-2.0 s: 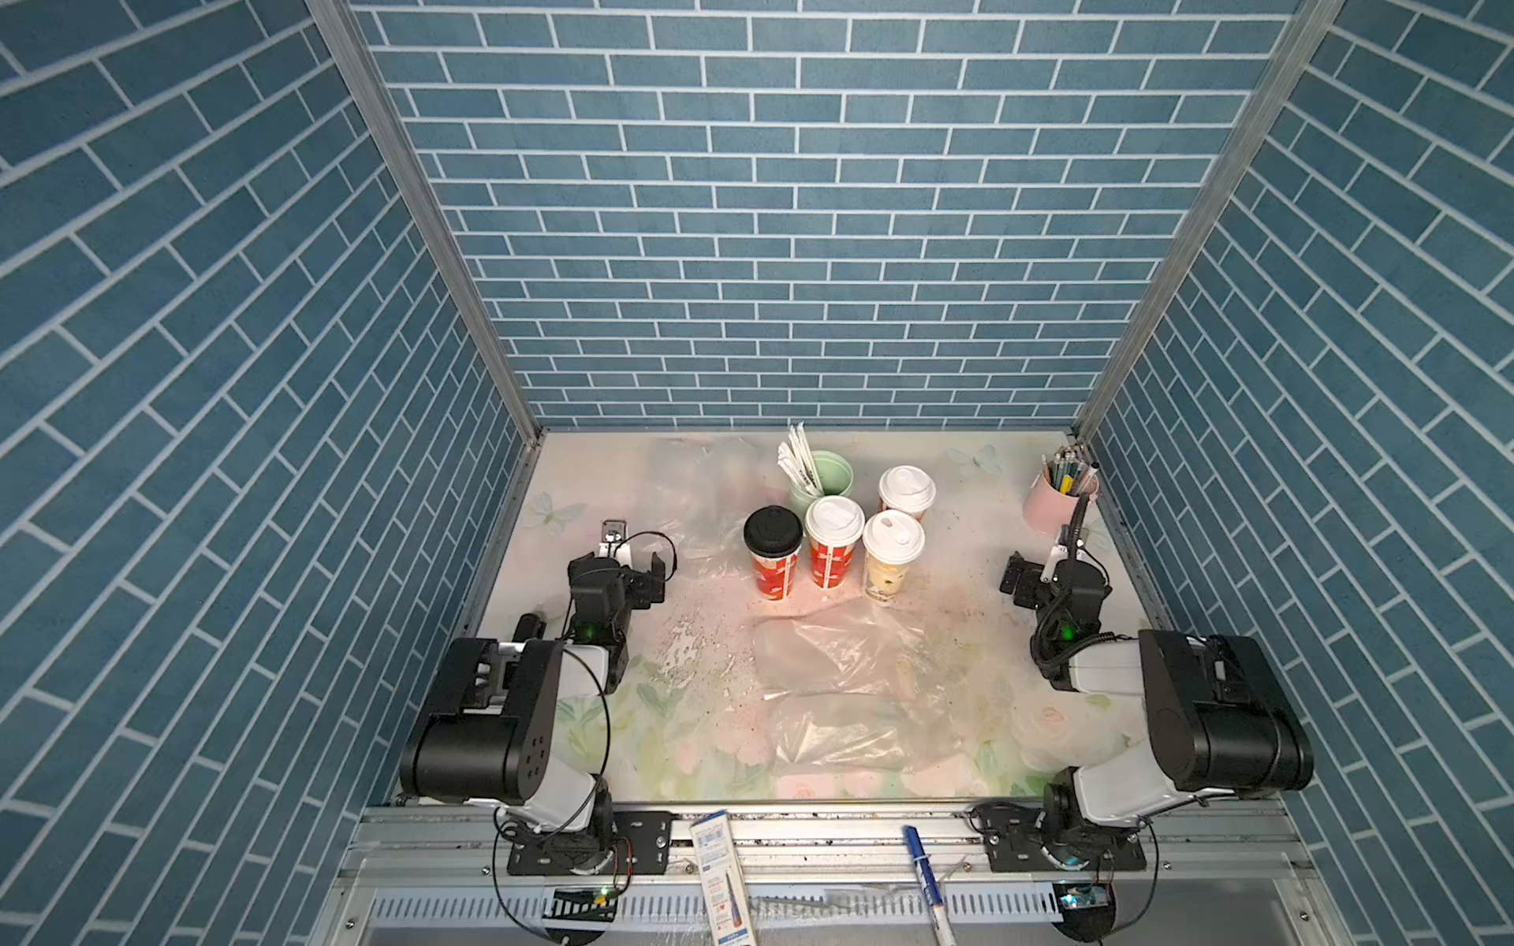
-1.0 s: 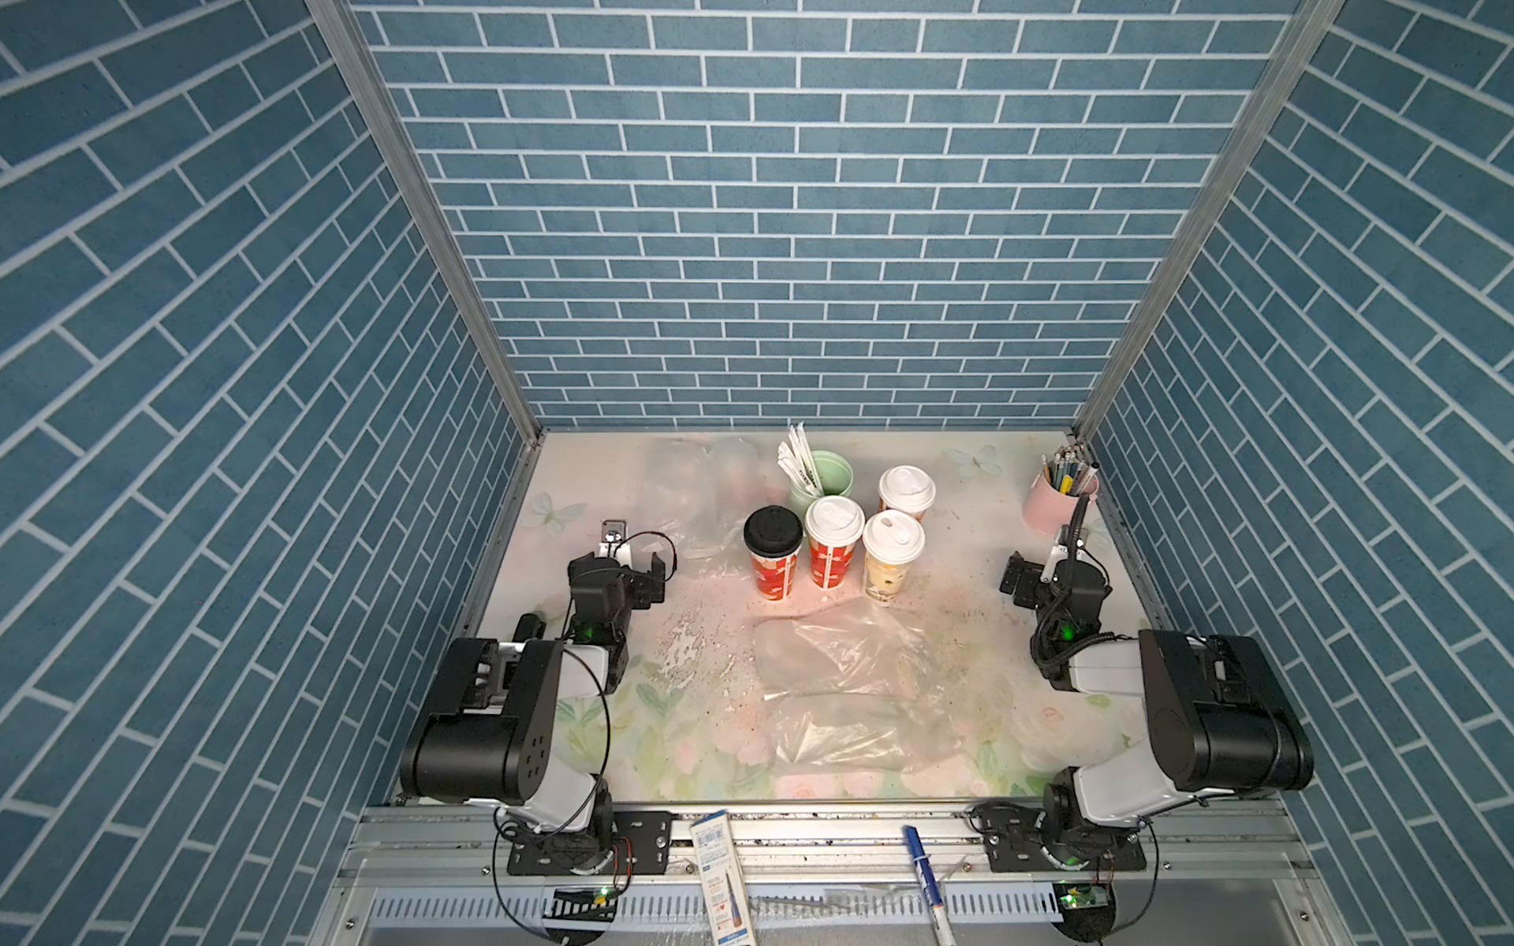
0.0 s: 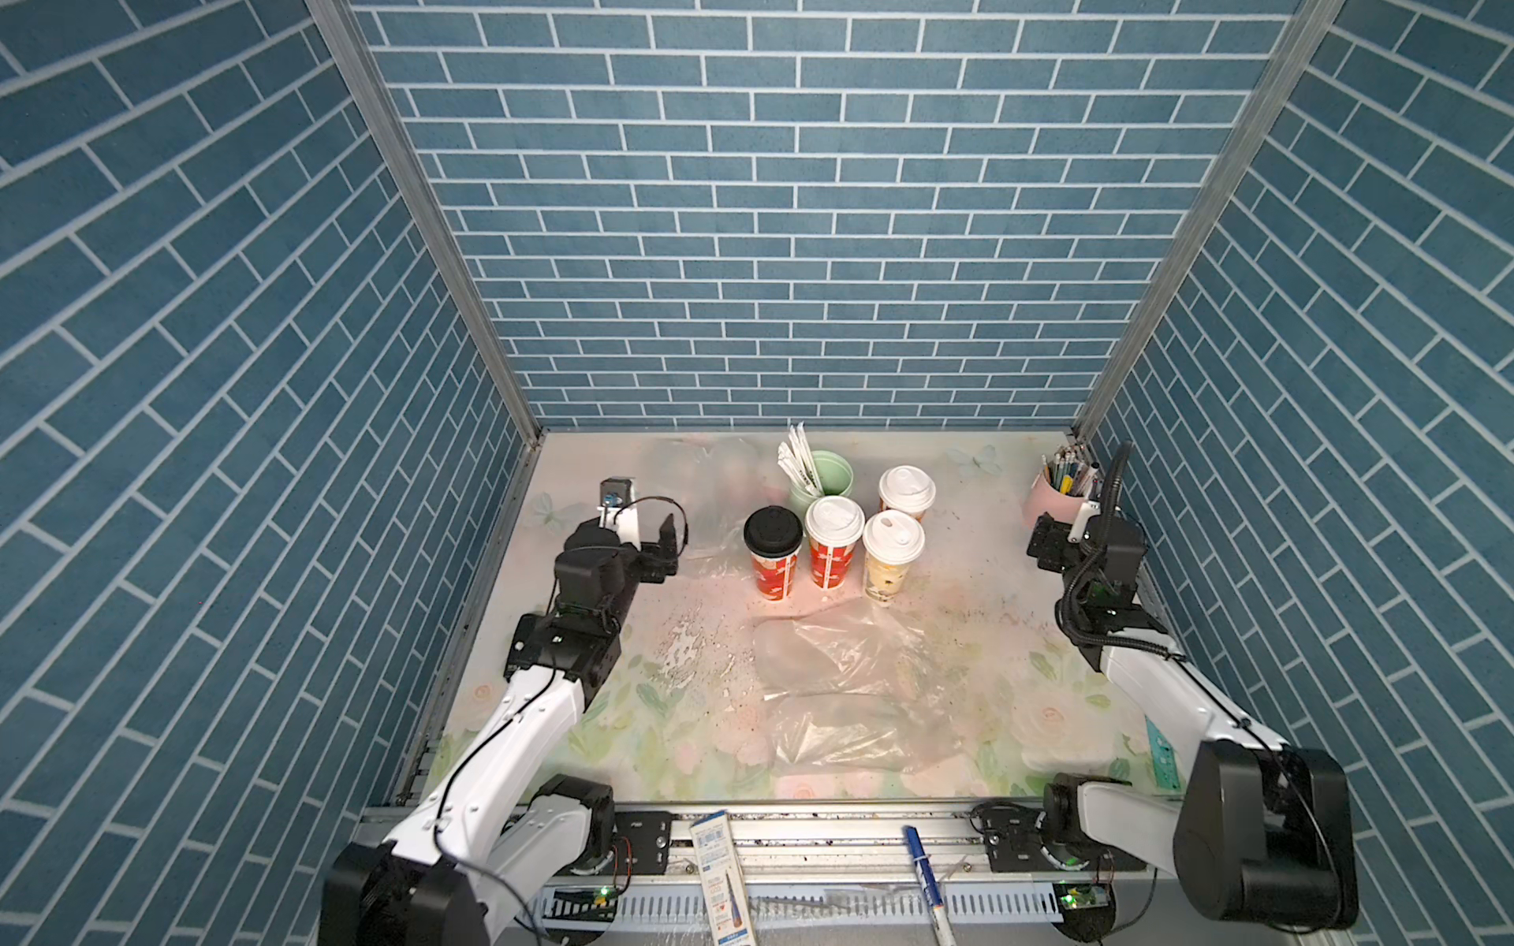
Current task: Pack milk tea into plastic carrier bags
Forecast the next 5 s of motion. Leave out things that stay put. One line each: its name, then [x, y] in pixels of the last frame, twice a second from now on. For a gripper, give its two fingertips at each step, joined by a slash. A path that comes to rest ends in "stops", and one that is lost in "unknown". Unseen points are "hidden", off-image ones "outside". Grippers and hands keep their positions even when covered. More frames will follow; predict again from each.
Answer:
clear plastic carrier bag: [847, 686] [847, 686] [847, 686] [847, 686] [848, 686] [852, 686] [847, 686] [830, 686] [800, 681] [778, 674] [778, 669]
robot's left gripper: [617, 514]/[671, 517] [793, 548]/[837, 574] [887, 631]/[929, 656] [909, 663]/[950, 683] [918, 670]/[959, 683] [921, 674]/[939, 680] [913, 679]/[913, 679] [911, 645]/[911, 645] [863, 643]/[863, 643] [828, 624]/[829, 624] [838, 624]/[838, 624]
robot's right gripper: [1046, 518]/[1102, 530] [1044, 543]/[1111, 563] [1054, 552]/[1120, 580] [1069, 553]/[1136, 585] [1074, 555]/[1142, 588] [1075, 559]/[1143, 593] [1069, 559]/[1135, 593] [1048, 556]/[1106, 585] [996, 550]/[1045, 566] [928, 527]/[987, 527] [892, 528]/[951, 518]

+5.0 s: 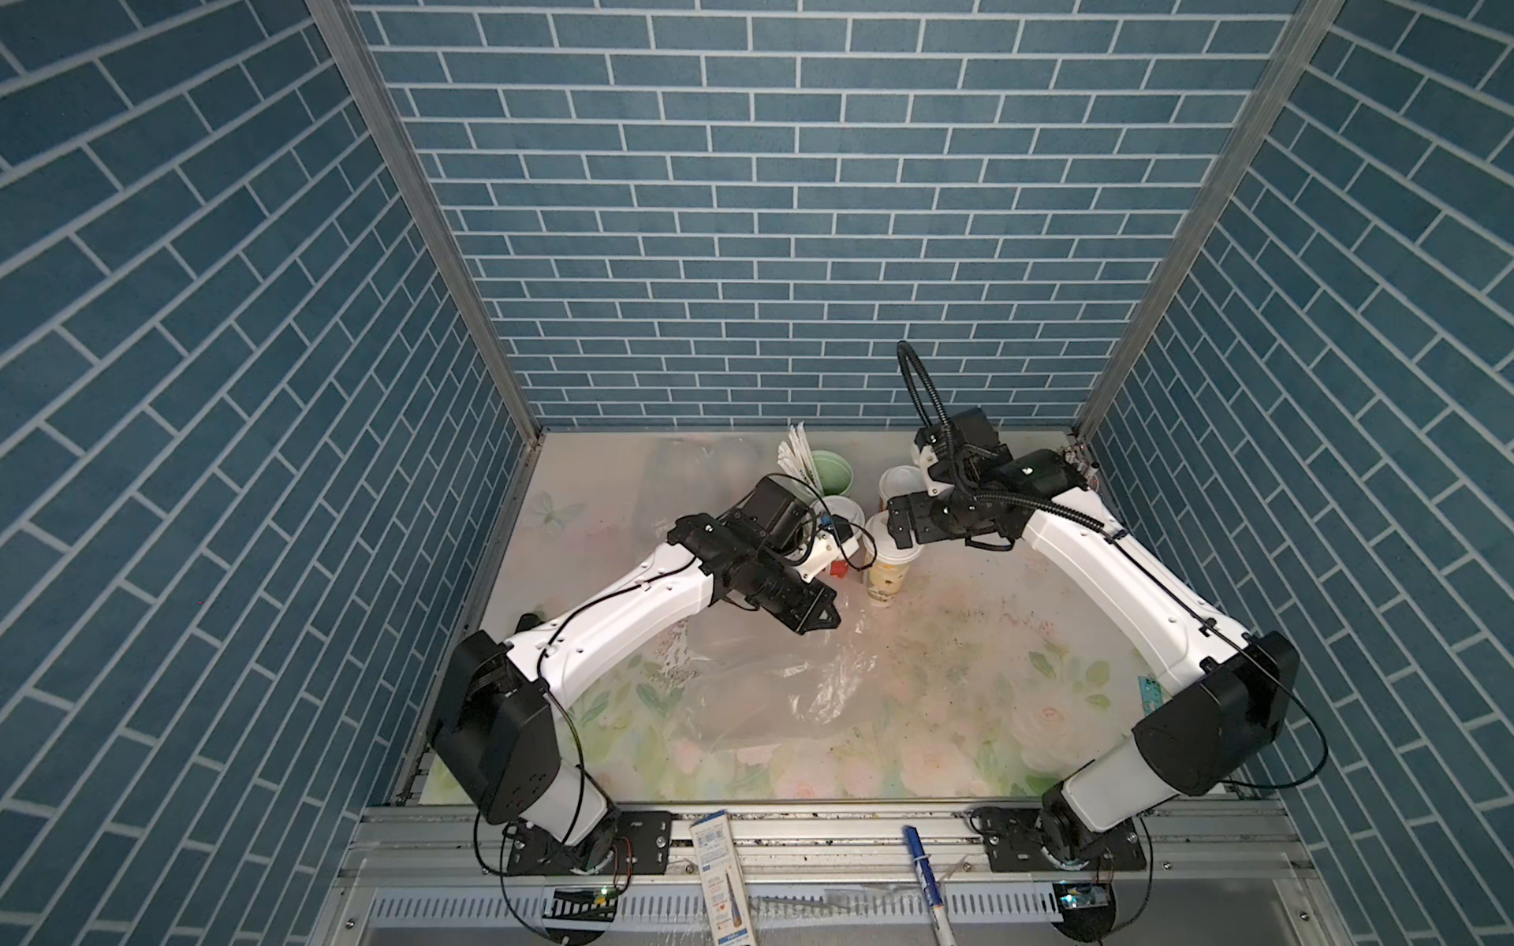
beige cup with white lid: [889, 553] [889, 553] [889, 553] [889, 553] [889, 553] [889, 556] [892, 561] [893, 558] [891, 568] [883, 598] [878, 618]
robot's left gripper: [838, 624]/[838, 624] [839, 623]/[839, 623] [836, 621]/[836, 622] [834, 621]/[834, 621] [833, 621]/[833, 621] [831, 619]/[831, 619] [830, 611]/[830, 611] [831, 600]/[832, 600] stops
robot's right gripper: [892, 528]/[951, 518] [879, 533]/[937, 520] [870, 535]/[923, 520] [873, 534]/[919, 521] [872, 538]/[917, 525] [873, 538]/[914, 527] [879, 537]/[918, 526] [908, 525]/[951, 515] [903, 553]/[941, 546] [905, 582]/[938, 577] [902, 592]/[933, 588]

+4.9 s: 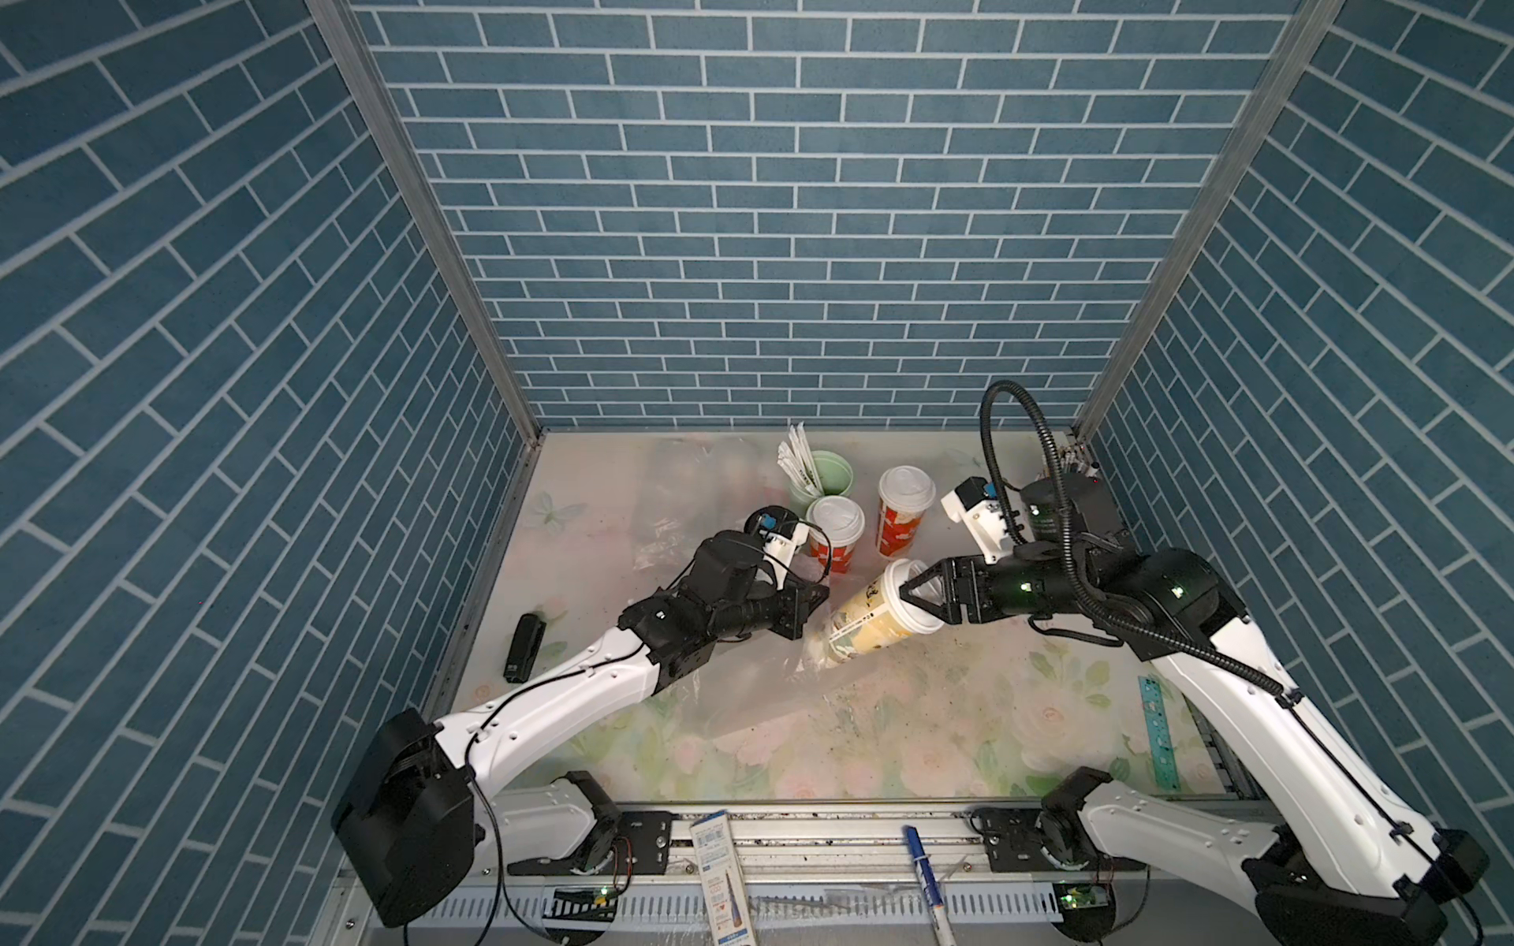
clear plastic carrier bag: [762, 660] [762, 662] [767, 661] [773, 653] [788, 637] [798, 627] [801, 623] [824, 638] [856, 662] [877, 677] [880, 679]
beige cup with white lid: [878, 615] [878, 631] [871, 633] [861, 632] [850, 625] [836, 625] [821, 631] [835, 652] [863, 679] [880, 694] [880, 691]
robot's right gripper: [903, 592]/[935, 588] [905, 609]/[936, 609] [898, 610]/[927, 614] [886, 609]/[911, 617] [876, 604]/[899, 614] [861, 602]/[883, 613] [840, 614]/[865, 623] [832, 627]/[864, 628] [853, 663]/[895, 651] [864, 676]/[908, 659] [858, 675]/[919, 651]

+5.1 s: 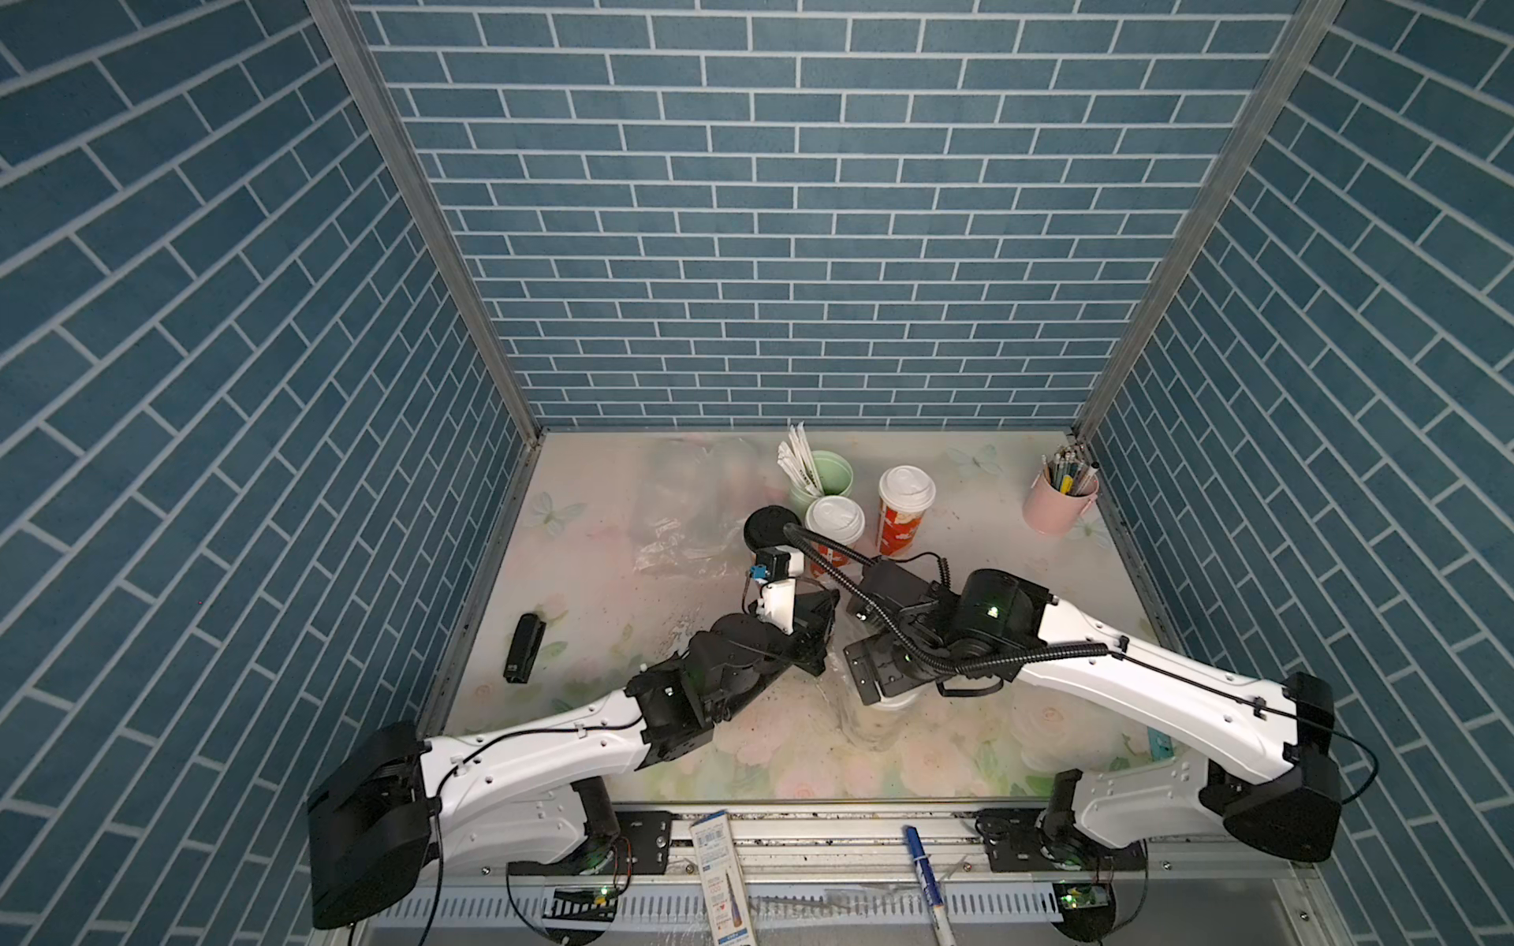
red cup with white lid: [901, 508] [901, 508] [901, 508] [901, 508] [901, 508] [901, 508] [901, 508] [901, 508] [901, 508] [906, 511] [926, 473]
robot's right gripper: [856, 673]/[921, 649] [866, 631]/[932, 607] [916, 518]/[983, 508] [905, 472]/[963, 468] [891, 474]/[946, 468] [887, 485]/[941, 476] [889, 487]/[937, 478] [886, 491]/[931, 482] [888, 491]/[930, 482] [892, 491]/[930, 483] [922, 456]/[965, 448]

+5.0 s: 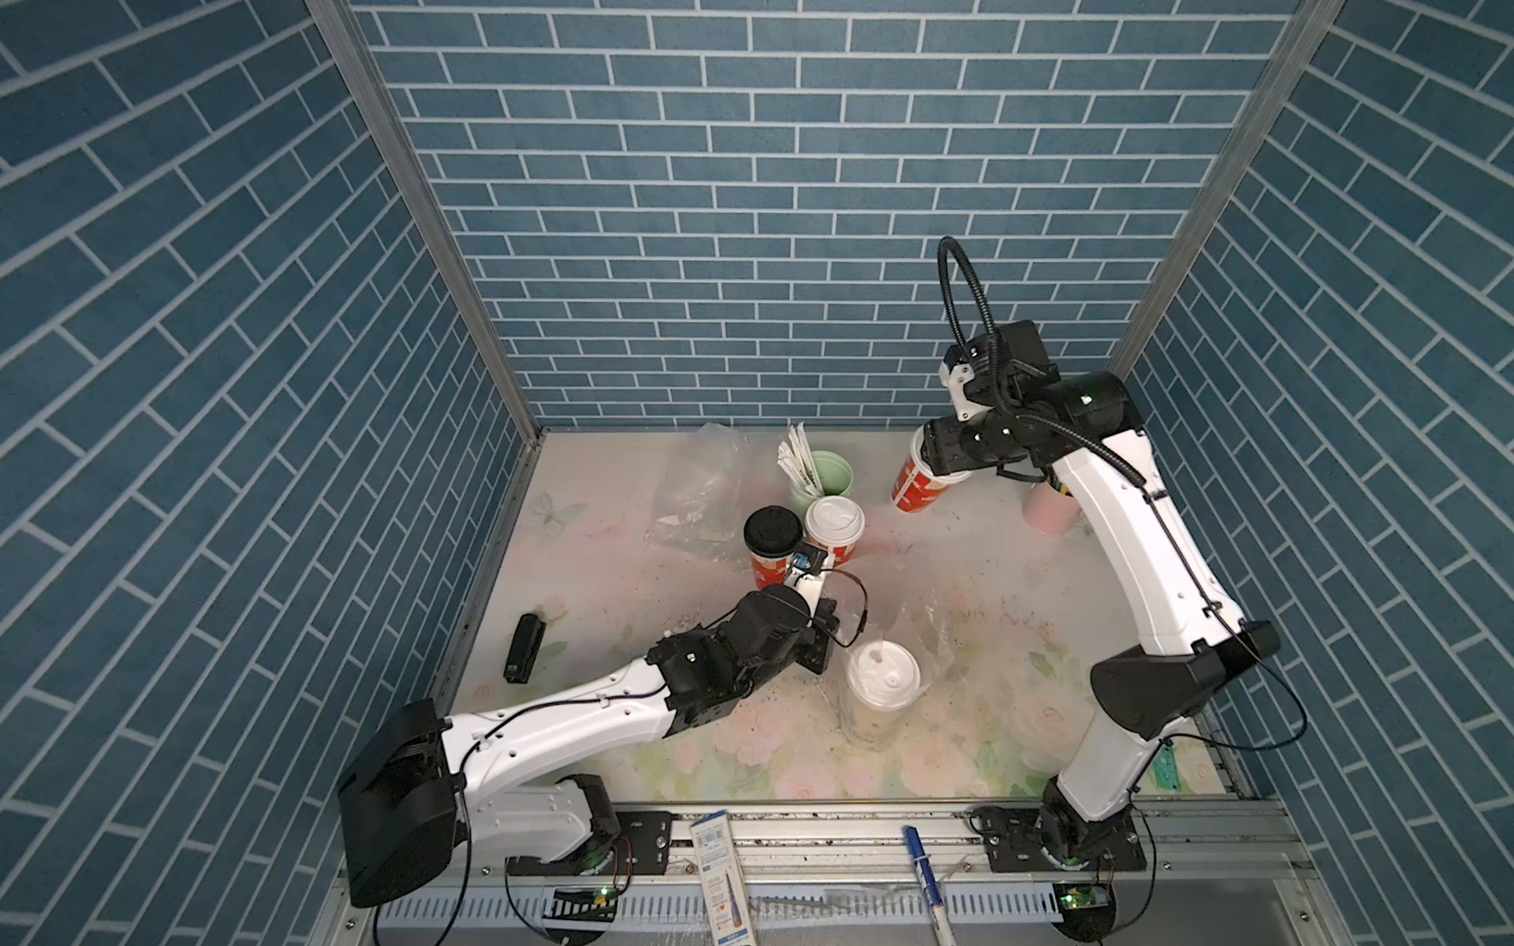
red cup with white lid: [927, 471] [908, 479] [903, 518] [910, 550] [910, 568] [901, 579] [894, 591] [891, 600] [886, 605] [883, 605] [871, 609]
robot's right gripper: [924, 454]/[968, 446] [921, 470]/[966, 455] [915, 524]/[957, 508] [927, 546]/[969, 530] [914, 547]/[957, 531] [894, 558]/[936, 540] [877, 576]/[917, 557] [871, 591]/[910, 572] [862, 597]/[915, 571] [888, 569]/[950, 544] [910, 596]/[939, 586]

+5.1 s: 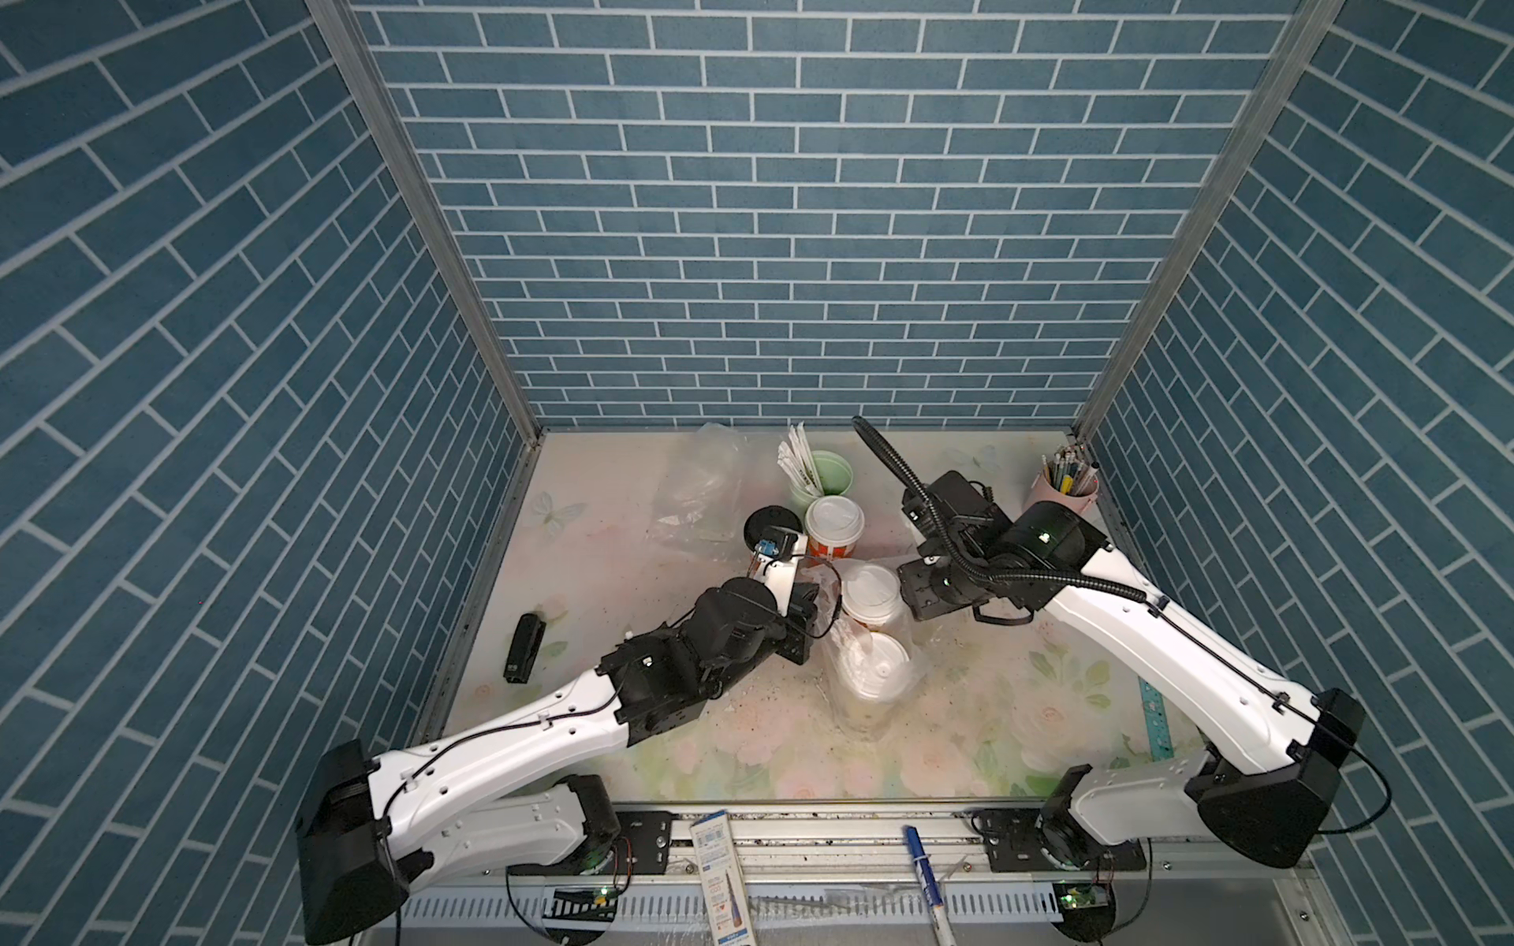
white wrapped straw: [807, 461] [807, 461] [807, 461] [807, 461] [807, 461] [807, 461] [807, 461] [807, 461] [807, 461] [811, 464] [859, 447]
robot's left gripper: [817, 588]/[817, 588] [793, 590]/[794, 590] [779, 582]/[779, 582] [784, 584]/[784, 584] stops
robot's right gripper: [904, 595]/[941, 583] [882, 569]/[937, 548] [839, 489]/[882, 471] [805, 479]/[844, 463] [799, 497]/[831, 483] [801, 491]/[828, 479] [805, 484]/[824, 475] [815, 478]/[826, 472] [825, 480]/[833, 476] [835, 473]/[837, 472] [874, 428]/[876, 427]

